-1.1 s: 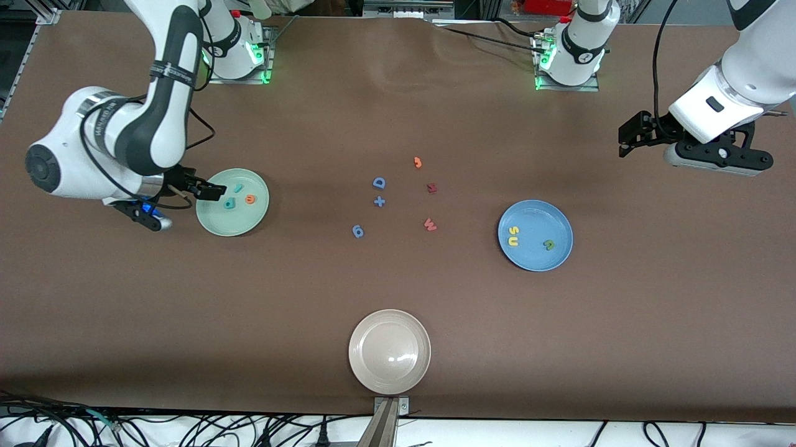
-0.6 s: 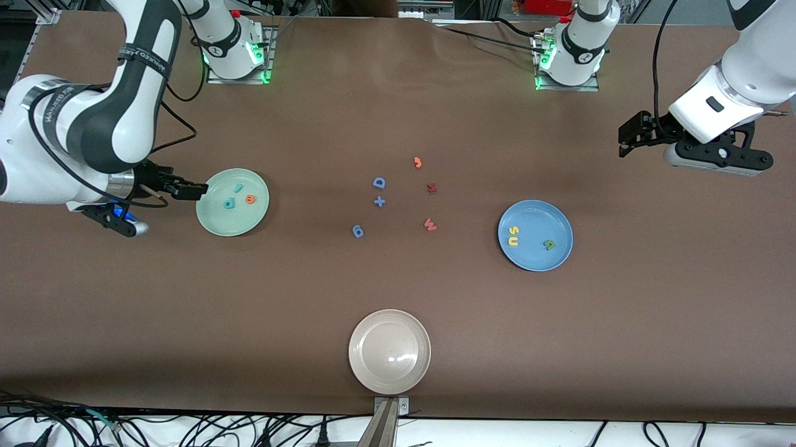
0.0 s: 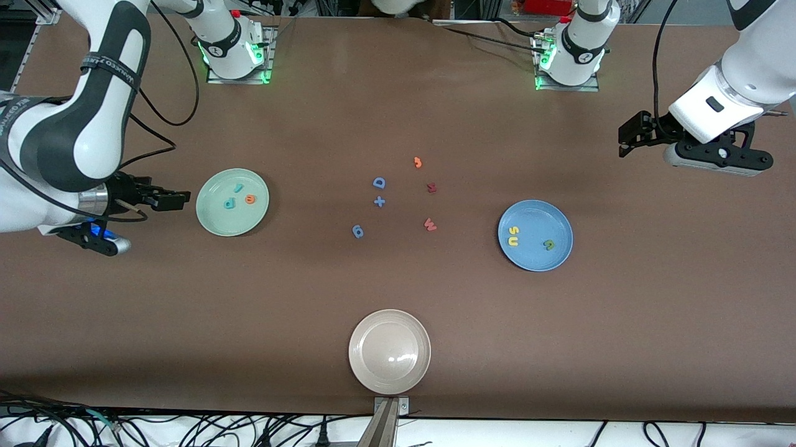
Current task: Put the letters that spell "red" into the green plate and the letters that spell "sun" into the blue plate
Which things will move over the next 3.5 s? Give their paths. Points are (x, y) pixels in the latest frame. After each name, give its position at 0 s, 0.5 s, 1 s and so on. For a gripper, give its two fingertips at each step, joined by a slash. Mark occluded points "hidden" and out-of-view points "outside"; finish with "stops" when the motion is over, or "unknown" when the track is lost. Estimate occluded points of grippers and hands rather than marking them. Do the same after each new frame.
robot's right gripper: (153, 182)/(188, 195) (137, 187)/(175, 197) (113, 194)/(155, 198) (114, 199)/(156, 202) (104, 202)/(150, 203) (101, 200)/(145, 203) (105, 190)/(150, 192) (109, 188)/(153, 190)

